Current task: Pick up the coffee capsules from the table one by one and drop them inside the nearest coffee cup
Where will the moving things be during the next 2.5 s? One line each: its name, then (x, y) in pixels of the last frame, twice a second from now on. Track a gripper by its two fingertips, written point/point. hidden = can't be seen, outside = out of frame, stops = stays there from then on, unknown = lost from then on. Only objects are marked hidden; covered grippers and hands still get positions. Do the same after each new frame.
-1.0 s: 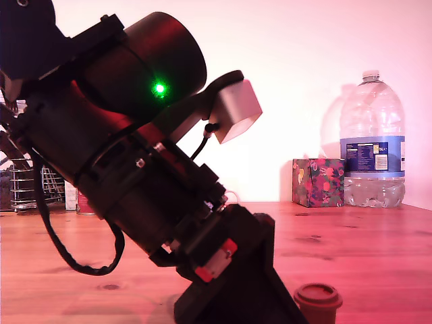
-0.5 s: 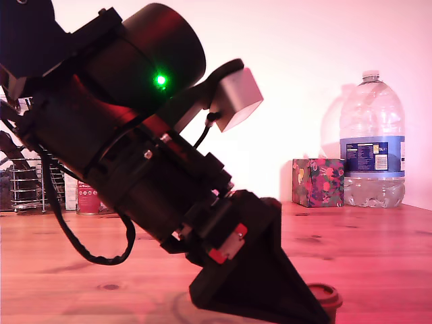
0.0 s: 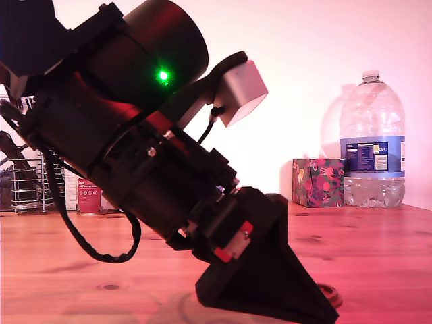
brown coffee capsule: (318, 307) hidden (318, 307) (320, 304) (287, 240) (224, 176)
black robot gripper: (335, 318)/(320, 305) (358, 323)/(327, 317) (353, 323)/(321, 313) (345, 323)/(324, 313) (302, 243)/(292, 236) (238, 180)/(231, 174)

